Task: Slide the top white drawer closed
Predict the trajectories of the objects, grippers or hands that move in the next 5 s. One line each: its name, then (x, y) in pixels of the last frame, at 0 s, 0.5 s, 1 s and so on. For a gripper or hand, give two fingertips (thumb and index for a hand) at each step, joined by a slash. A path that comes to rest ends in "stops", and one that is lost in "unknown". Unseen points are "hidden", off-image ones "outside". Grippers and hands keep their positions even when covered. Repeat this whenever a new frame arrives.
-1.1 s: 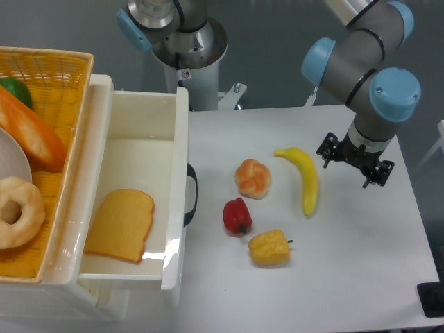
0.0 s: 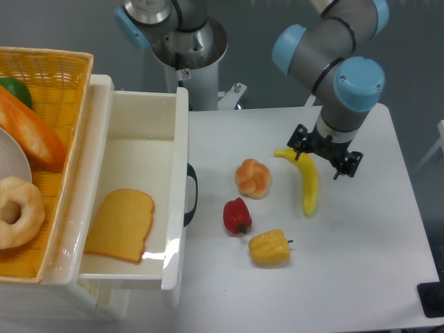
top white drawer with black handle: (137, 189) (137, 189) (137, 189) (137, 189) (136, 189) (135, 189) (124, 189) (110, 189) (95, 189) (83, 189) (79, 189)
slice of bread: (120, 225) (120, 225) (120, 225) (120, 225) (120, 225) (119, 225) (109, 225) hidden hidden hidden hidden
gripper: (336, 172)/(301, 154) (301, 184)/(268, 177) (244, 200)/(244, 200) (222, 198)/(222, 198) (215, 197)/(215, 197) (204, 188)/(204, 188) (190, 188)/(190, 188) (168, 190)/(168, 190) (151, 191)/(151, 191) (139, 191)/(139, 191) (134, 196)/(134, 196)

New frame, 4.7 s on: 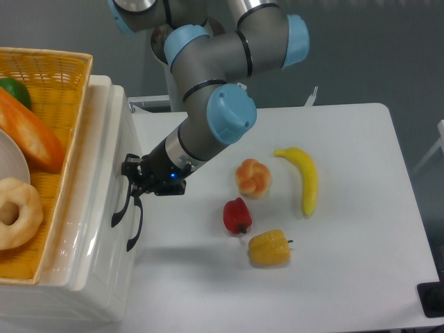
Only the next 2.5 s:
human hand: outside outside outside outside (131, 326)/(146, 307) (114, 258)/(127, 238)
gripper: (138, 192)/(138, 192) (139, 199)/(136, 198) (199, 200)/(178, 194) (271, 184)/(244, 182) (317, 181)/(279, 181) (358, 179)/(319, 176)

